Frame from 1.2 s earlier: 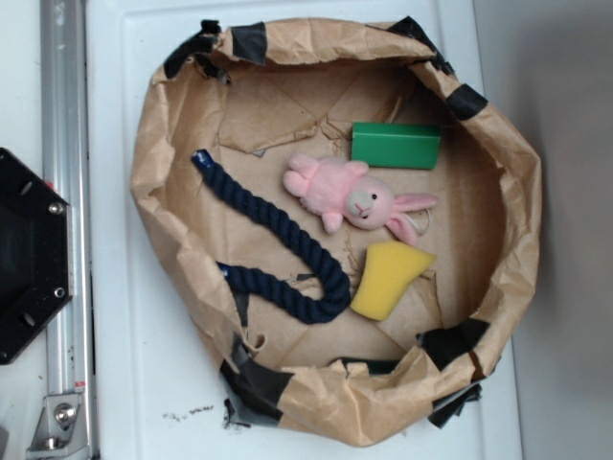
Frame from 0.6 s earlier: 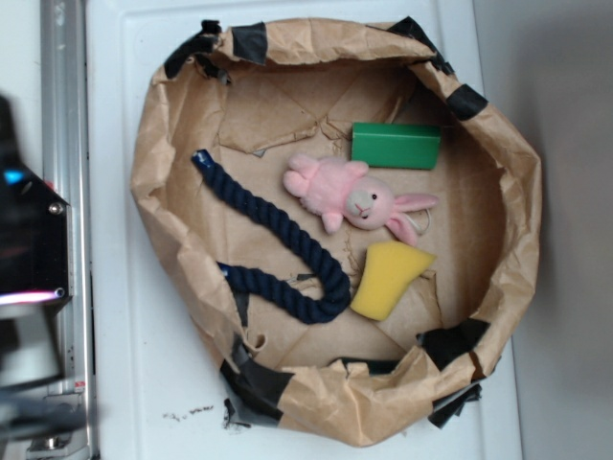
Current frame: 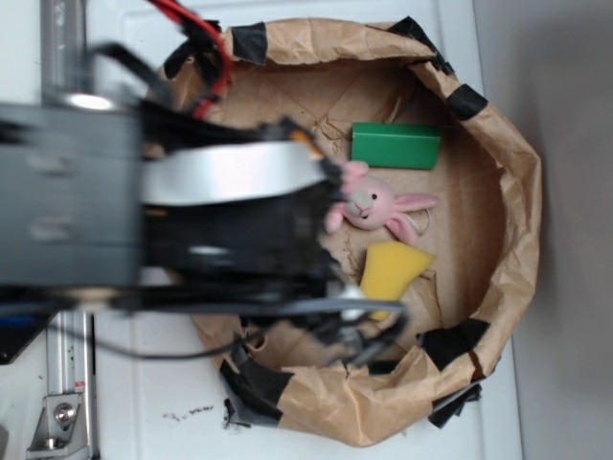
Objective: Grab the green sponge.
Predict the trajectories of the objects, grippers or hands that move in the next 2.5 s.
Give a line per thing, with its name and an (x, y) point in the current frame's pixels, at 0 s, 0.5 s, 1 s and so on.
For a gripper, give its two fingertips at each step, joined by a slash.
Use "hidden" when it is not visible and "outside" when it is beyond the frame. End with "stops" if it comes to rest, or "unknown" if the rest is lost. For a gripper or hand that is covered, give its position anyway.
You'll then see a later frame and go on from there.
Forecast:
yellow sponge: (388, 277) (388, 277) hidden hidden (345, 222) (337, 177)
black robot gripper: (254, 220)/(321, 278) (344, 235)/(419, 294) (362, 250)/(416, 294) (365, 252)/(400, 280) (330, 206)/(369, 235) (321, 163)/(362, 194)

